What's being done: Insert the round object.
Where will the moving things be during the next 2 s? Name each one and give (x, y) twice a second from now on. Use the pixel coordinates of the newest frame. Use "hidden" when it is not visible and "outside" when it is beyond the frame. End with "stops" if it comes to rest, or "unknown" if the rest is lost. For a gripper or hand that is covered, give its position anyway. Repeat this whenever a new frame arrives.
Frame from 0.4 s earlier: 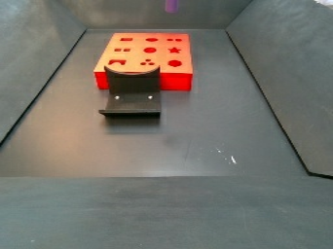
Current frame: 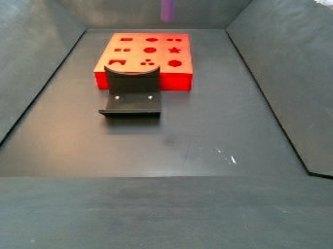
purple round peg: (168, 10) (157, 16) (154, 19) (151, 23) (148, 26)

